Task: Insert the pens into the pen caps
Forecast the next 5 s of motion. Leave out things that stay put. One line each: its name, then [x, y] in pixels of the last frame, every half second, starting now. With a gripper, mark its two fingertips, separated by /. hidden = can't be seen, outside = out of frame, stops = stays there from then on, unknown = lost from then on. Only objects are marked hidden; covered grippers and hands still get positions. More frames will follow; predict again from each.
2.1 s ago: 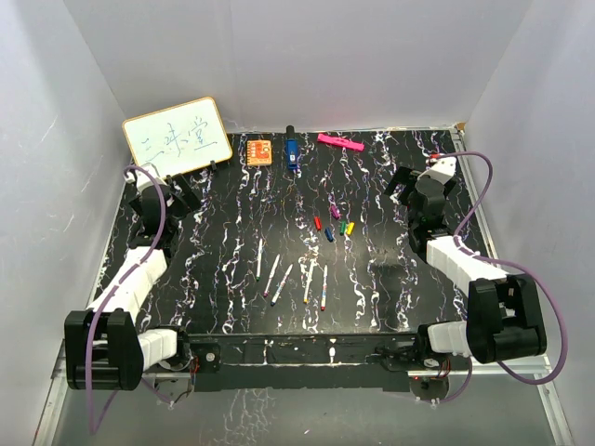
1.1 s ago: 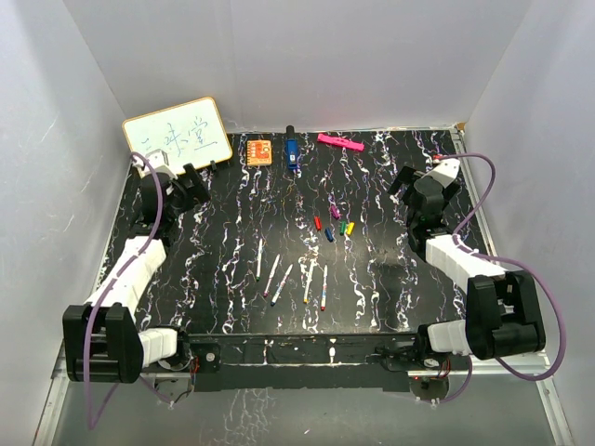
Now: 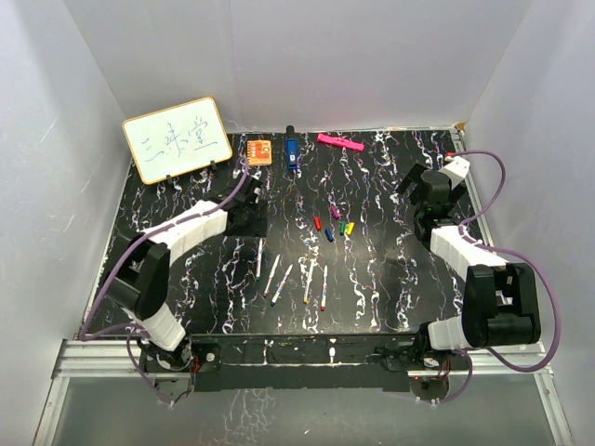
white pen with green end: [259, 259] [259, 259] [259, 259] [259, 259] [259, 259] [259, 259] [259, 259] [257, 260] [257, 257] [256, 240] [256, 230]
robot's left gripper: [241, 234]/[261, 235] [246, 250]/[262, 252] [247, 257]/[264, 259] [249, 258]/[266, 260] [250, 261]/[262, 263] [253, 262]/[263, 263] [258, 262]/[262, 263] [259, 263]/[260, 263] [257, 259]/[258, 259] [257, 239]/[258, 239] [257, 232]/[257, 232]
robot's right gripper: [409, 180]/[435, 194] [408, 182]/[434, 197] [411, 185]/[431, 196] [401, 179]/[426, 193] [404, 176]/[427, 191] [404, 176]/[428, 191] [404, 177]/[428, 192] [404, 180]/[428, 194] [400, 182]/[424, 196] [369, 185]/[385, 189] [347, 207]/[353, 207]

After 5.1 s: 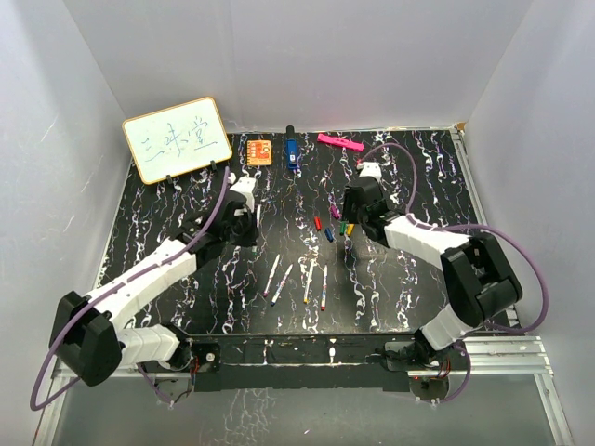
white pen with green end: [257, 229] [265, 229] [269, 231] [270, 232] [272, 233] [272, 232] [272, 233] [273, 235] [274, 234] [282, 235] [294, 234]
robot's left gripper: [257, 232]/[258, 232] [266, 234]/[267, 234] [270, 235]/[271, 235] [271, 235]/[272, 235] [273, 237]/[274, 237] [273, 236]/[274, 236] [273, 237]/[274, 237] [273, 240]/[274, 240] [273, 239]/[274, 239] [283, 243]/[284, 243] [296, 240]/[296, 240]
robot's right gripper: [345, 209]/[352, 209] [336, 219]/[344, 219] [339, 222]/[347, 222] [339, 223]/[346, 223] [338, 224]/[345, 224] [338, 225]/[344, 226] [340, 224]/[344, 225] [343, 222]/[345, 223] [344, 223]/[346, 223] [333, 186]/[335, 186] [315, 180]/[317, 179]

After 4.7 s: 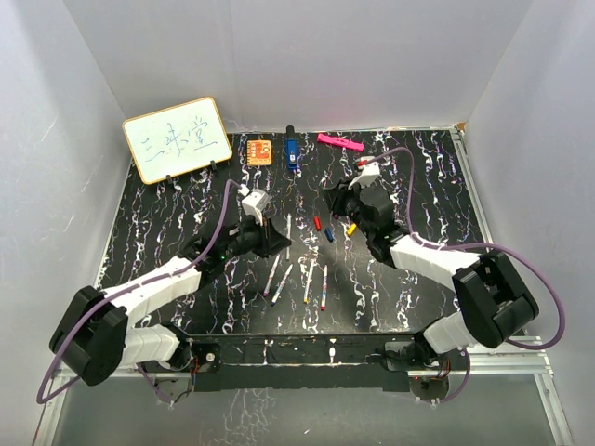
white pen with green end: [288, 236] [298, 232] [302, 228] [303, 226] [303, 226] [303, 227] [304, 226] [304, 225] stops
green pen cap: hidden [306, 181] [299, 186] [297, 188] [298, 189] [299, 190] [299, 190] [299, 190] [298, 193] stops
robot's left gripper: [290, 241]/[290, 241] [300, 237]/[301, 238] [304, 234]/[304, 234] [305, 230]/[305, 230] [305, 230]/[306, 230] [305, 230]/[305, 230] [305, 229]/[306, 229] [305, 229]/[306, 229] [304, 226]/[305, 227] stops
robot's right gripper: [324, 190]/[326, 189] [309, 178]/[310, 177] [298, 185]/[300, 184] [297, 187]/[298, 186] [298, 185]/[299, 184] [299, 188]/[300, 187] [299, 188]/[300, 187] [299, 188]/[300, 187] [298, 192]/[299, 191] [296, 195]/[297, 194] [294, 197]/[295, 196]

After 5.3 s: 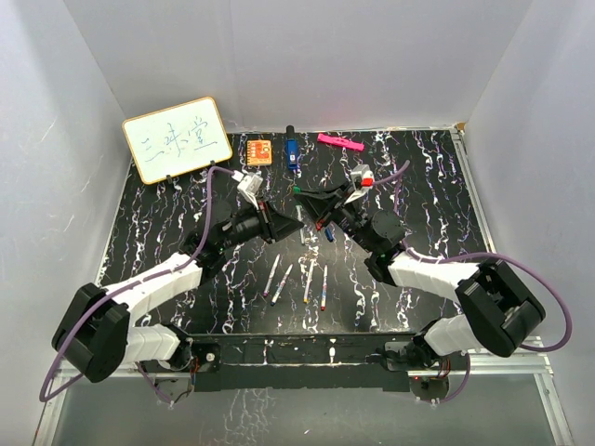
white pen with green end: [300, 221] [283, 190] [274, 190] [262, 194] [257, 199] [259, 206] [267, 213] [274, 214] stops
green pen cap: [297, 193] [279, 166] [271, 167] [261, 173] [256, 180] [259, 188] [269, 195] [276, 197] stops
robot's left gripper: [300, 220]/[301, 220] [287, 191]/[287, 191] [273, 192]/[273, 193] [263, 197]/[264, 197] [257, 206]/[258, 206] [261, 211]/[262, 211] [260, 212]/[265, 212] [258, 209]/[266, 208] [261, 221]/[267, 221] [266, 252]/[271, 254] [268, 265]/[273, 267]
robot's right gripper: [296, 195]/[297, 194] [297, 227]/[297, 227] [306, 213]/[323, 207] [332, 180]/[359, 183] [345, 174]/[371, 179] [345, 175]/[371, 180] [343, 178]/[369, 183] [342, 177]/[370, 182] [351, 168]/[376, 175] [368, 170]/[368, 170] [366, 170]/[366, 170]

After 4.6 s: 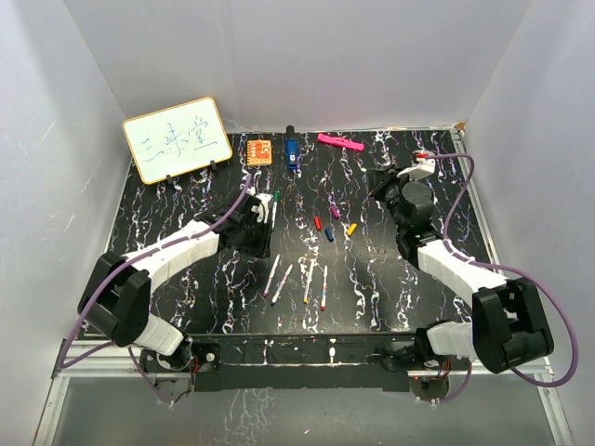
white pen with magenta end: [271, 276] [271, 276] [271, 276] [271, 275] [269, 274] [269, 274] [272, 267] [278, 251] [284, 239] [289, 237] [288, 236]
robot's left gripper: [264, 255]/[270, 256] [269, 271]/[274, 272] [269, 273]/[276, 275] [268, 275]/[275, 278] [270, 276]/[272, 277] [270, 276]/[272, 277] [273, 272]/[274, 272] [280, 250]/[281, 250] [286, 244]/[287, 244] [289, 239]/[290, 240] [290, 238]/[291, 238]
robot's right gripper: [369, 169]/[369, 169] [365, 171]/[365, 171] [363, 172]/[363, 172] [359, 175]/[360, 175] [359, 175]/[359, 175] [358, 178]/[358, 178] [353, 184]/[359, 185] [341, 189]/[346, 189] [330, 206]/[337, 205] [329, 208]/[338, 206] [330, 211]/[335, 210]

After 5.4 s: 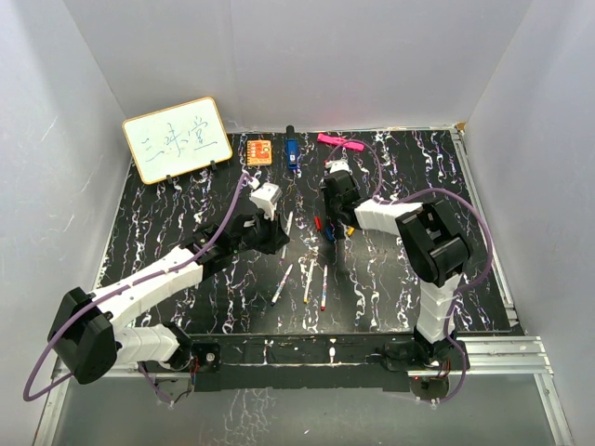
white pen with magenta end: [287, 235] [290, 235] [304, 236] [312, 229] [314, 226] [314, 222] stops
magenta pen cap: hidden hidden [324, 173] [318, 180] [315, 179] [313, 181] stops
robot's left gripper: [287, 237]/[289, 238] [291, 237]/[292, 237] [304, 239]/[305, 239] [315, 233]/[315, 233] [316, 229]/[317, 229] [315, 224]/[316, 225] stops
robot's right gripper: [331, 209]/[331, 209] [329, 196]/[329, 196] [326, 171]/[326, 171] [321, 176]/[321, 176] [317, 176]/[317, 176] [315, 180]/[315, 180] stops

